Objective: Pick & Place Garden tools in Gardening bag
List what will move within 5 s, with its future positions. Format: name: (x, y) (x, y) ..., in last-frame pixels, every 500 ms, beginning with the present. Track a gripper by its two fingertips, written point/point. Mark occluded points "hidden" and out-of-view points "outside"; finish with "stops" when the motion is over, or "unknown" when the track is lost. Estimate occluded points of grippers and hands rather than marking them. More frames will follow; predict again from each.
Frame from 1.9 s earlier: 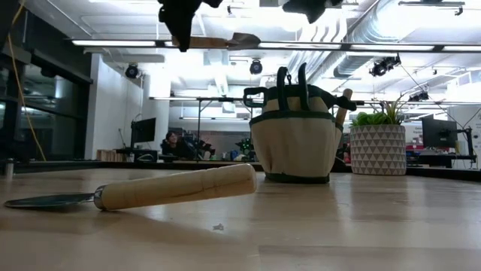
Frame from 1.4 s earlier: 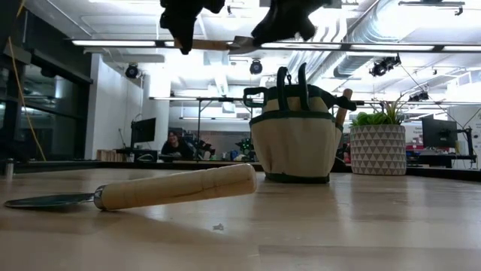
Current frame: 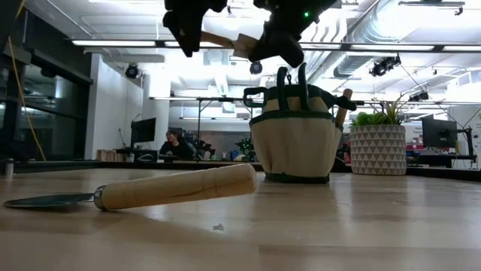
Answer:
small wooden-handled shovel: (225, 43) (240, 31) (269, 23) (278, 28) (279, 26) (280, 24) hidden hidden hidden hidden hidden
robot's left gripper: (189, 57)/(195, 52) (198, 41)/(207, 38) (219, 31)/(219, 37) (229, 29)/(229, 24) (242, 18)/(242, 11) (250, 7)/outside outside outside outside outside outside
robot's right gripper: (251, 60)/(251, 60) (263, 51)/(263, 51) (287, 42)/(287, 42) (294, 46)/(294, 46) (294, 48)/(294, 48) (290, 33)/(290, 33) (292, 14)/(292, 14) (293, 7)/(293, 7) (292, 4)/(292, 4) (291, 3)/(291, 3) (289, 2)/(289, 2)

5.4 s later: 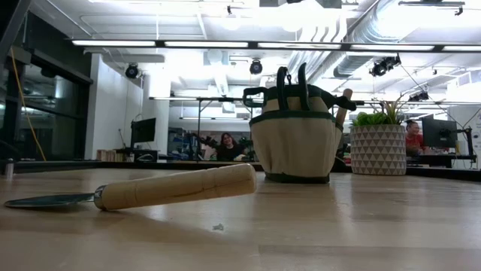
small wooden-handled shovel: hidden hidden hidden hidden (260, 16) (247, 42) (234, 67) (230, 85) (246, 89) (251, 90) (254, 86)
robot's left gripper: outside outside outside outside outside (244, 8)/(244, 5) (239, 41)/(237, 37) (237, 56)/(233, 53) (257, 56)/(255, 53) (261, 55)/(258, 52) (262, 50)/(260, 47)
robot's right gripper: (289, 1)/(289, 1) (290, 3)/(290, 3) (289, 5)/(289, 5) (279, 5)/(283, 5) (279, 8)/(288, 11) (294, 9)/(303, 14) (298, 14)/(308, 19) (300, 17)/(310, 23) stops

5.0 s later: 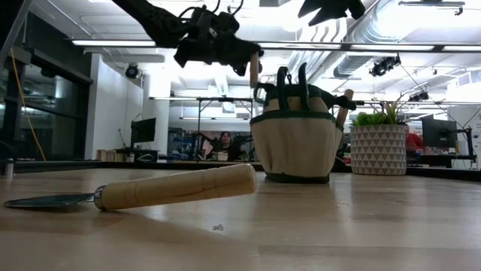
small wooden-handled shovel: (254, 86) (252, 91) (252, 98) (253, 105) (256, 118) (253, 121) (247, 121) (245, 119) stops
beige and green gardening bag: (295, 130) (295, 130) (294, 130) (292, 130) (292, 130) (289, 131) stops
robot's left gripper: (262, 52)/(260, 49) (261, 57)/(258, 54) (263, 65)/(261, 62) (263, 68)/(261, 66) (265, 80)/(263, 78) (263, 92)/(262, 90) (260, 88)/(258, 85) (263, 87)/(258, 78) (259, 76)/(255, 66) (228, 94)/(228, 94) (234, 111)/(234, 111)
robot's right gripper: (298, 18)/(308, 24) (299, 19)/(308, 25) (299, 20)/(309, 26) (299, 20)/(309, 26) (299, 20)/(309, 26) (299, 20)/(309, 26) (299, 20)/(310, 26) (300, 20)/(310, 27) (300, 21)/(310, 27) (303, 26)/(313, 32) (304, 27)/(314, 32)

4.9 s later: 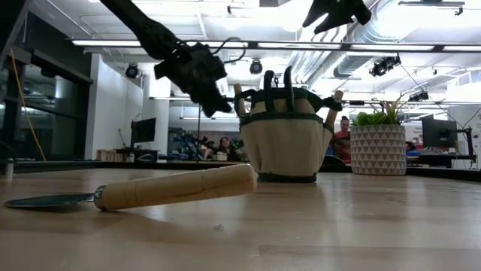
robot's left gripper: (229, 109)/(229, 109) (246, 112)/(246, 112) (238, 121)/(238, 121) (241, 119)/(241, 119) (247, 110)/(247, 110) (246, 112)/(246, 112) (234, 107)/(234, 107) (209, 100)/(209, 100) (195, 92)/(195, 92) (177, 91)/(170, 79) (150, 126)/(121, 96)
robot's right gripper: (304, 27)/(314, 32) (303, 26)/(314, 32) (303, 26)/(314, 32) (303, 26)/(314, 32) (302, 26)/(313, 32) (301, 24)/(310, 32) (301, 24)/(310, 32) (298, 16)/(303, 28) (309, 3)/(307, 22) outside/(314, 10) outside/(327, 8)

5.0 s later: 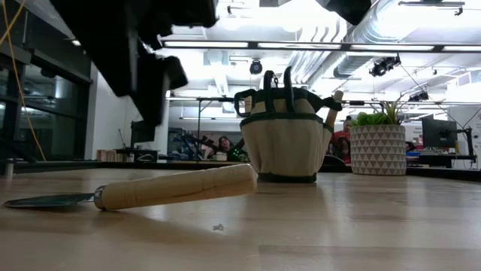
narrow wooden-handled trowel: (132, 190) (132, 190) (132, 190) (145, 174) (158, 159) (179, 126) (223, 35) (217, 2) hidden hidden hidden
robot's left gripper: (150, 126)/(121, 96) (138, 179)/(98, 171) (149, 183)/(105, 183) (149, 207)/(114, 218) (145, 209)/(136, 213) (183, 140)/(179, 139) (240, 37)/(241, 33) outside outside outside outside
robot's right gripper: outside/(327, 8) outside/(325, 12) outside/(328, 17) outside/(330, 18) outside/(330, 18) outside/(330, 15) outside outside outside outside outside

